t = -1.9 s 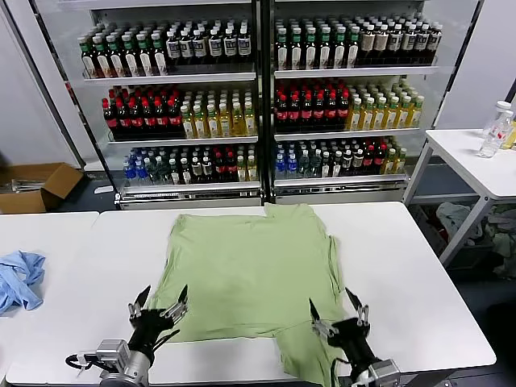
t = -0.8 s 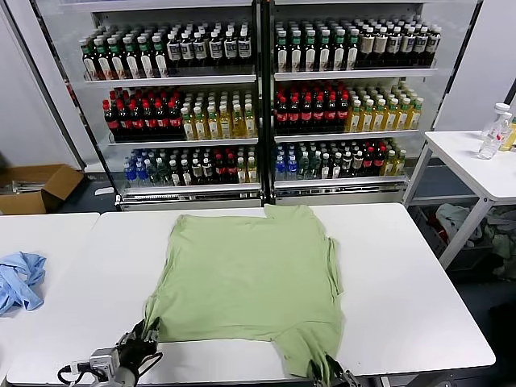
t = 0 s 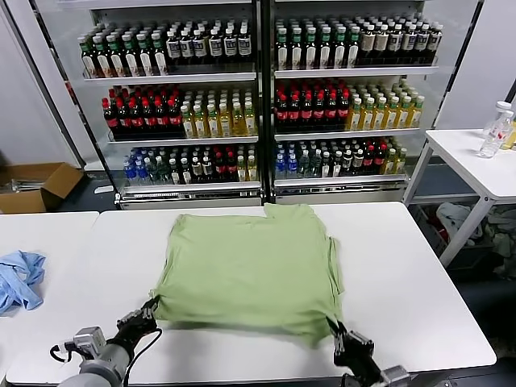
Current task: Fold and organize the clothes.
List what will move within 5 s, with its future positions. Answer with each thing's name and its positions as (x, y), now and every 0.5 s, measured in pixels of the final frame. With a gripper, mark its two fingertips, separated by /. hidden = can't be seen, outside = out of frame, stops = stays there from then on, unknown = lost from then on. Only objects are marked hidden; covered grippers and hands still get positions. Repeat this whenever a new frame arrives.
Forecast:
light green polo shirt: (252, 272) (250, 255) (250, 253) (250, 253) (250, 253) (257, 270) (264, 287) stops
robot's left gripper: (158, 295)/(159, 295) (158, 273)/(159, 272) (155, 270)/(166, 268) (149, 281)/(170, 277) (163, 283)/(166, 283) (167, 298)/(169, 297) (160, 333)/(166, 332) (138, 306)/(164, 301) (147, 264)/(177, 261) (164, 251)/(187, 249) (180, 253)/(188, 253)
robot's right gripper: (331, 312)/(329, 313) (325, 270)/(322, 270) (322, 257)/(307, 263) (334, 272)/(306, 279) (326, 289)/(315, 291) (329, 302)/(326, 303) (355, 309)/(343, 315) (368, 266)/(338, 275) (335, 225)/(309, 231) (319, 221)/(296, 224) (306, 228)/(298, 230)

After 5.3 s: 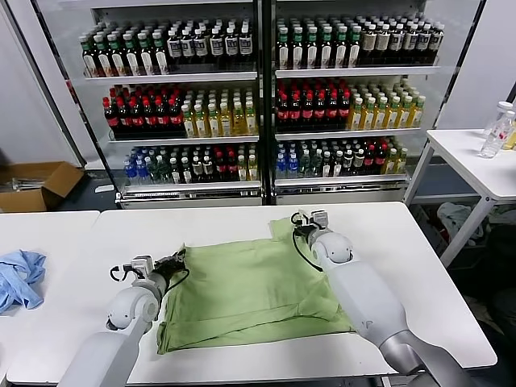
light green polo shirt: (261, 289) (261, 288) (260, 299) (260, 307) (248, 307) (236, 307) (213, 304) (190, 297) (212, 298) stops
robot's left gripper: (183, 251)/(185, 251) (180, 245)/(182, 245) (180, 274)/(182, 274) (170, 294)/(186, 292) (163, 310)/(189, 305) (173, 311)/(180, 310) (107, 293)/(109, 293) (138, 258)/(140, 257) (225, 264)/(234, 262) (182, 271)/(211, 270) (154, 292)/(183, 288)
robot's right gripper: (302, 226)/(300, 226) (307, 216)/(306, 216) (330, 253)/(328, 254) (345, 277)/(330, 281) (357, 290)/(327, 298) (360, 293)/(329, 301) (361, 290)/(331, 297) (360, 289)/(330, 296) (363, 284)/(331, 292) stops

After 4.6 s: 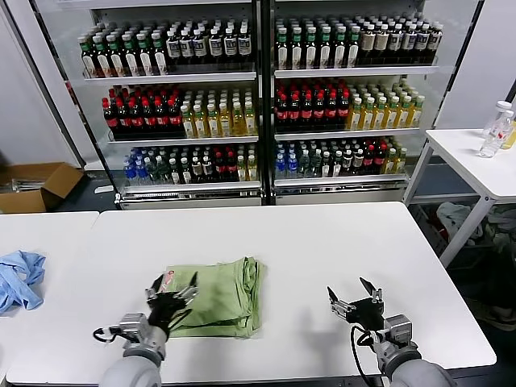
light green polo shirt: (212, 299) (212, 299) (216, 299) (177, 296) (131, 292) (108, 285) (168, 287) (194, 288) (194, 288) (198, 286) (239, 273)
robot's left gripper: (166, 276)/(197, 274) (157, 294)/(183, 289) (174, 296)/(182, 293) (175, 288)/(176, 287) (88, 270)/(90, 269) (111, 254)/(113, 254) (215, 269)/(219, 269) (197, 256)/(220, 256) (127, 266)/(161, 260) (114, 275)/(149, 268) (118, 280)/(153, 272)
robot's right gripper: (360, 280)/(329, 288) (361, 281)/(329, 289) (359, 278)/(327, 287) (360, 277)/(328, 285) (354, 273)/(322, 281) (351, 266)/(319, 275) (357, 263)/(324, 271) (323, 262)/(293, 269) (257, 276)/(230, 281) (247, 279)/(238, 281) (279, 259)/(277, 259)

